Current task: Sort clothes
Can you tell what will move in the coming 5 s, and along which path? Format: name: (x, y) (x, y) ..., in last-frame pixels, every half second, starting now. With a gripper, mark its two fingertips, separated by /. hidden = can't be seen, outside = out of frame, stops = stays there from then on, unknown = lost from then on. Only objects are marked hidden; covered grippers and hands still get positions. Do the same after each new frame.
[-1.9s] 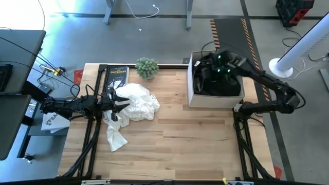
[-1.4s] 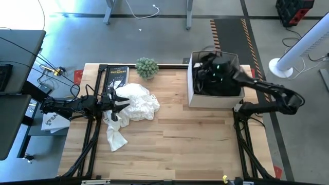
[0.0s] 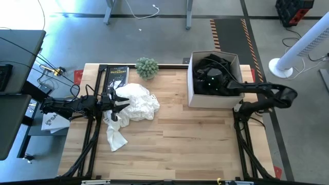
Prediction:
white shirt: (137, 102) (137, 102) (137, 102) (136, 102) (147, 91) (166, 72) (182, 66) (196, 68) (210, 71) (212, 73) (212, 74)
robot's right gripper: (197, 79)/(202, 77) (203, 57)/(209, 54) (160, 99)/(161, 92) (138, 109)/(139, 102) (139, 102)/(139, 101) (152, 48)/(152, 48) outside outside (220, 23)/(220, 23) (217, 79)/(217, 79) (215, 76)/(216, 76)

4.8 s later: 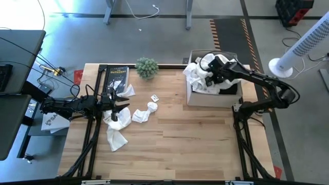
robot's right gripper: (215, 83)/(215, 83) (218, 67)/(222, 65) (199, 59)/(203, 57) (198, 75)/(203, 74) (209, 63)/(215, 61) (218, 73)/(223, 74) (215, 71)/(221, 71) (227, 62)/(233, 62) (218, 73)/(223, 73) (211, 63)/(217, 61) (187, 76)/(192, 73)

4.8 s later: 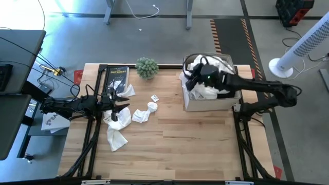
white shirt: (207, 78) (209, 77) (211, 76) (212, 75) (213, 75) (215, 76) stops
robot's right gripper: (185, 74)/(189, 70) (195, 72)/(200, 71) (200, 66)/(206, 65) (206, 70)/(211, 69) (193, 68)/(197, 66) (203, 73)/(207, 73) (208, 61)/(213, 60) (207, 74)/(211, 74) (199, 61)/(204, 59) (153, 102)/(153, 98) (149, 114)/(149, 110)

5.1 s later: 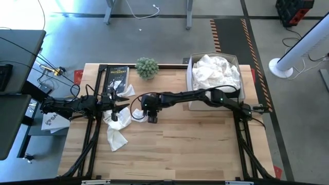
white sock with tag: (144, 112) (157, 94) (207, 47) (209, 55) (211, 63) (212, 66) stops
robot's left gripper: (129, 99)/(129, 104) (129, 99)/(129, 104) (129, 99)/(129, 104) (129, 99)/(129, 104) (129, 99)/(129, 104) (129, 99)/(129, 104) (129, 99)/(129, 104) (129, 99)/(129, 104) (128, 98)/(128, 102) (126, 93)/(127, 95) (118, 98)/(122, 100)
robot's right gripper: (149, 114)/(149, 110) (154, 94)/(154, 93) (211, 46)/(211, 46) (226, 66)/(226, 66) (217, 88)/(219, 86) (224, 62)/(229, 60) (209, 75)/(214, 75) (207, 66)/(210, 65) (184, 110)/(185, 105) (171, 120)/(173, 115) (168, 116)/(170, 111)

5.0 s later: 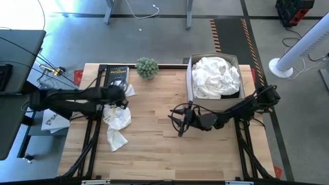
small white sock: (119, 97) (120, 98) (134, 97) (168, 85) (194, 74) (199, 76) (200, 77) stops
robot's left gripper: (118, 98)/(122, 100) (117, 98)/(119, 100) (133, 100)/(133, 100) (168, 69)/(168, 69) (197, 64)/(197, 64) (207, 69)/(207, 69) (201, 76)/(201, 80) (185, 68)/(187, 74) (162, 89)/(163, 95) (137, 107)/(139, 112) (115, 116)/(119, 120)
robot's right gripper: (168, 116)/(170, 111) (167, 116)/(169, 111) (168, 118)/(170, 113) (176, 125)/(178, 120) (183, 120)/(186, 116) (210, 94)/(214, 90) (214, 75)/(219, 73) (200, 87)/(204, 84) (205, 81)/(208, 80) (205, 78)/(207, 78) (198, 81)/(199, 79)

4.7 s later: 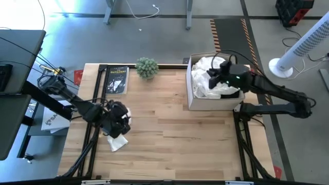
large white sock: (117, 128) (119, 129) (129, 128) (139, 127) (156, 108) (188, 63) (215, 68) (216, 73) (214, 73) stops
robot's left gripper: (128, 112)/(131, 116) (118, 123)/(121, 126) (145, 122)/(145, 122) (150, 117)/(150, 117) (149, 119)/(149, 121) (136, 104)/(139, 108) (139, 108)/(141, 112) stops
robot's right gripper: (207, 72)/(209, 70) (192, 91)/(193, 88) (173, 122)/(173, 119) (154, 123)/(154, 114) (151, 122)/(151, 121) (192, 69)/(192, 69) (230, 56)/(230, 56) (217, 87)/(218, 86) (218, 80)/(224, 78) (212, 73)/(217, 73) (211, 71)/(216, 70)

